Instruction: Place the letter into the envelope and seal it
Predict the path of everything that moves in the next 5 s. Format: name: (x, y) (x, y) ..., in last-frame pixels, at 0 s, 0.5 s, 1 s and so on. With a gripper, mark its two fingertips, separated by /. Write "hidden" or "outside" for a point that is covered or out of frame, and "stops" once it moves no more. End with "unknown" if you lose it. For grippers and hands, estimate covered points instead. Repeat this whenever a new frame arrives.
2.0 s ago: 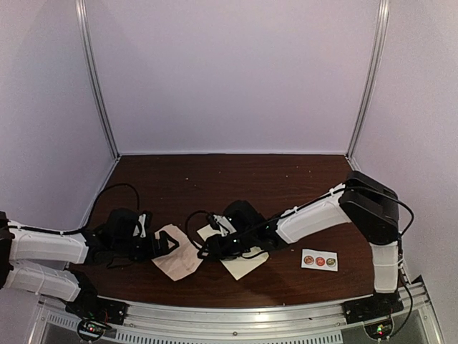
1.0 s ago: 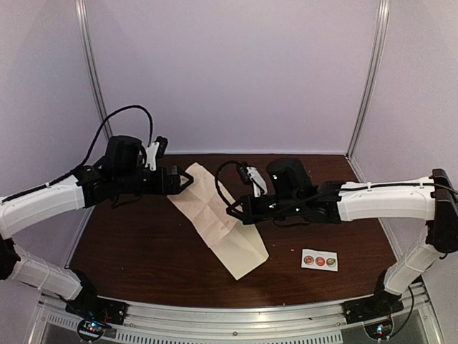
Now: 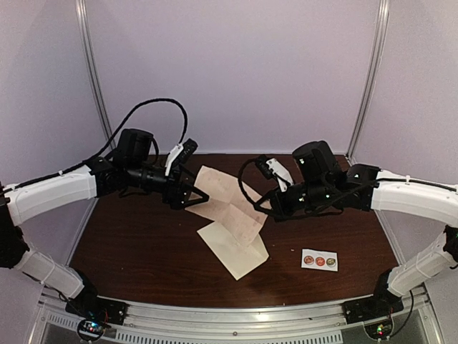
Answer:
pink and cream letter: (230, 204) (229, 193) (234, 172) (231, 174) (231, 175) (231, 172) (231, 172) (229, 171) (225, 174) (219, 178) (218, 183)
robot's left gripper: (201, 183)/(208, 198) (209, 192)/(209, 192) (211, 176)/(211, 176) (209, 176)/(209, 176) (209, 178)/(209, 178) (208, 175)/(208, 175) (207, 176)/(207, 176) (206, 174)/(206, 174) (207, 174)/(207, 174) (208, 178)/(208, 178) (211, 183)/(211, 183)
robot's right gripper: (255, 207)/(255, 207) (254, 200)/(256, 199) (290, 154)/(306, 155) (285, 177)/(301, 181) (271, 188)/(284, 190) (272, 186)/(285, 189) (268, 185)/(280, 188) (262, 184)/(269, 185) (245, 188)/(248, 186) (236, 182)/(238, 178) (230, 180)/(230, 176)

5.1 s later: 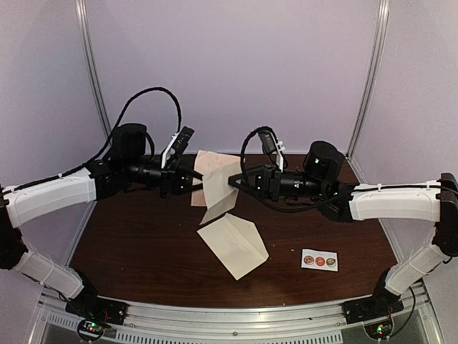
pink and cream letter: (218, 184) (224, 178) (229, 174) (229, 174) (229, 174) (223, 180) (217, 169) (229, 177) (235, 188) (233, 205) (231, 219)
robot's left gripper: (211, 183)/(211, 183) (212, 184)/(212, 185) (200, 163)/(200, 173) (204, 165)/(205, 180) (208, 172)/(208, 184) (213, 186)/(213, 186) (207, 176)/(207, 176) (201, 164)/(206, 176) (209, 172)/(217, 188) (224, 197)/(228, 214) (228, 206)/(231, 220)
robot's right gripper: (229, 180)/(230, 177) (230, 174)/(230, 174) (255, 161)/(255, 161) (252, 169)/(252, 169) (239, 172)/(239, 172) (234, 175)/(236, 173) (230, 192)/(232, 190) (236, 190)/(236, 190) (247, 200)/(247, 200) (238, 212)/(238, 212) (236, 219)/(236, 219)

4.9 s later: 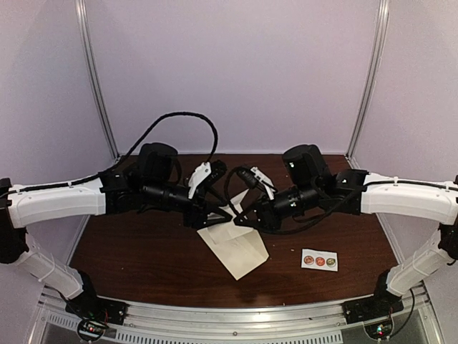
pink and cream letter: (231, 219) (230, 221) (233, 215) (229, 189) (229, 176) (231, 178) (235, 175) (232, 185) (231, 198) (232, 201) (248, 197)
robot's left gripper: (227, 204)/(231, 219) (230, 210)/(231, 216) (231, 209)/(231, 209) (221, 181)/(221, 181) (217, 169)/(217, 169) (219, 173)/(219, 174) (224, 189)/(224, 190) (223, 185)/(224, 188) (221, 181)/(221, 181) (218, 181)/(218, 181) (218, 184)/(223, 186)
robot's right gripper: (235, 222)/(235, 222) (239, 217)/(239, 217) (247, 198)/(258, 190) (263, 185)/(277, 180) (240, 181)/(246, 179) (238, 176)/(238, 176) (242, 173)/(242, 173) (239, 181)/(239, 181) (238, 196)/(238, 196) (238, 199)/(238, 199) (251, 194)/(251, 194)

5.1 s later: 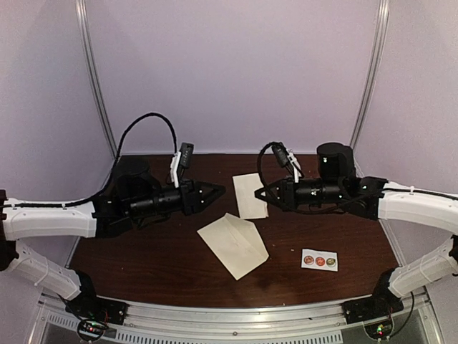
pink and cream letter: (250, 196) (256, 217) (257, 227) (257, 236) (258, 240) (255, 243) (250, 244) (248, 245) (245, 246) stops
robot's left gripper: (218, 187)/(224, 189) (211, 231)/(219, 231) (213, 250)/(221, 248) (212, 260)/(221, 258) (216, 262)/(225, 259) (218, 262)/(226, 260) (219, 262)/(227, 260) (220, 262)/(228, 260) (220, 262)/(228, 260) (215, 261)/(224, 258) (214, 264)/(221, 261)
robot's right gripper: (256, 193)/(256, 193) (259, 214)/(259, 214) (259, 225)/(259, 225) (261, 232)/(261, 232) (263, 237)/(263, 237) (259, 242)/(259, 242) (254, 247)/(254, 247) (247, 252)/(247, 252) (244, 250)/(247, 249) (246, 245)/(253, 244) (247, 255)/(253, 254)

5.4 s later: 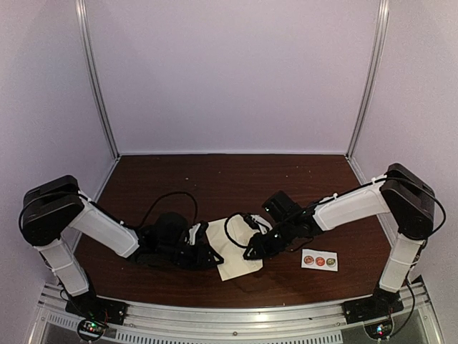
robot's left gripper: (216, 263)/(223, 261) (217, 263)/(224, 261) (212, 258)/(219, 255) (212, 258)/(219, 255) (214, 256)/(222, 254) (215, 256)/(222, 254) (210, 254)/(218, 252) (212, 252)/(219, 250) (215, 250)/(223, 249) (197, 228)/(210, 226) (189, 190)/(201, 190)
robot's right gripper: (244, 258)/(250, 257) (240, 260)/(245, 259) (243, 249)/(250, 248) (239, 249)/(247, 248) (236, 249)/(243, 248) (233, 249)/(240, 248) (233, 237)/(242, 236) (233, 245)/(242, 244) (231, 247)/(240, 246) (236, 226)/(249, 224) (279, 221)/(291, 222)

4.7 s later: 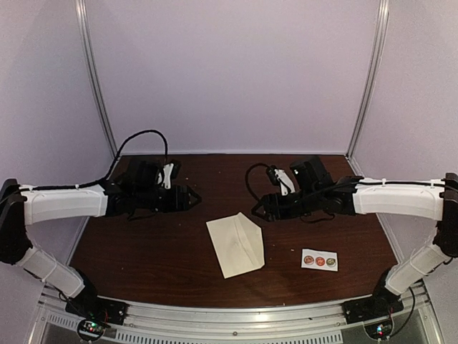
cream envelope: (238, 244) (238, 244) (238, 245) (238, 246) (237, 247) (235, 247) (235, 247) (229, 249) (224, 251) stops
robot's left gripper: (186, 202)/(200, 200) (201, 206)/(209, 208) (222, 240)/(227, 242) (226, 242)/(230, 244) (226, 245)/(231, 247) (228, 237)/(233, 239) (232, 237)/(237, 239) (223, 239)/(227, 241) (218, 241)/(223, 243) stops
robot's right gripper: (253, 212)/(268, 211) (283, 229)/(289, 230) (267, 235)/(270, 235) (246, 233)/(248, 233) (237, 244)/(238, 245) (235, 244)/(236, 245) (239, 245)/(240, 245) (264, 231)/(273, 231) (313, 247)/(325, 250) (330, 254)/(341, 257) (329, 260)/(335, 262)

